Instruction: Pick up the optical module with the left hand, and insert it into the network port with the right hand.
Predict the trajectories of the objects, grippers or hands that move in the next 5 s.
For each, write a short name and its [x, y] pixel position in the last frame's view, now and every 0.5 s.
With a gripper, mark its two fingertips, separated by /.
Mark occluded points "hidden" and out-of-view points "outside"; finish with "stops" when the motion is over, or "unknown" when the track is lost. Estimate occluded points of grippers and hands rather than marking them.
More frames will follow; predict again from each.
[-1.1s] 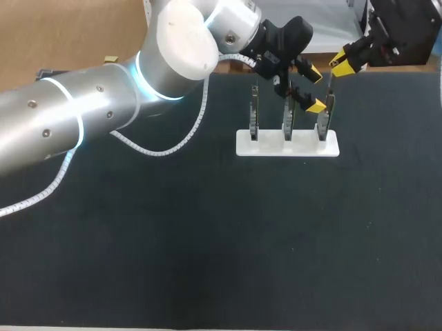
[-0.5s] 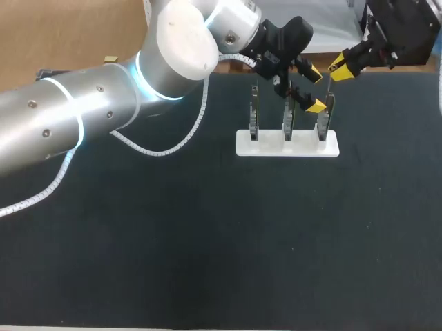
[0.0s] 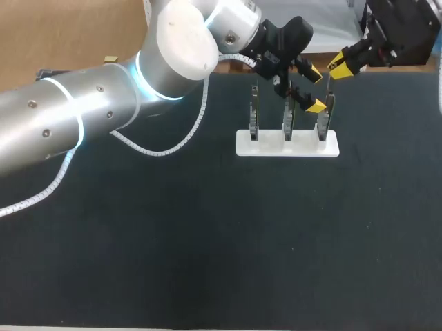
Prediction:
robot's right gripper: [332, 75]/[331, 71] [334, 77]/[333, 73] [334, 76]/[333, 72] [334, 77]/[333, 73] [333, 75]/[332, 71] [334, 77]/[333, 73] [334, 77]/[333, 73] [335, 78]/[334, 74] [334, 81]/[333, 77] [334, 82]/[333, 76] [337, 78]/[333, 55]

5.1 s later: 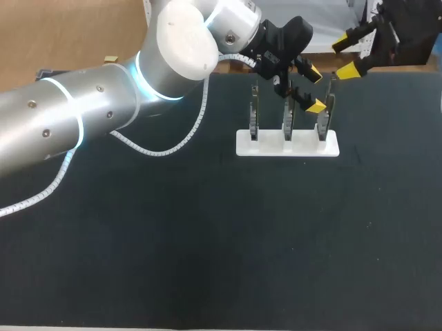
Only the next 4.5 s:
small metal optical module: [332, 82] [332, 82] [332, 82] [332, 83] [332, 84] [332, 88] [331, 94] [330, 96] stops
robot's right gripper: [338, 75]/[334, 51] [333, 69]/[331, 60] [330, 67]/[330, 66] [330, 70]/[330, 69] [331, 68]/[331, 68] [332, 74]/[332, 74] [331, 80]/[331, 80] [331, 83]/[331, 83] stops

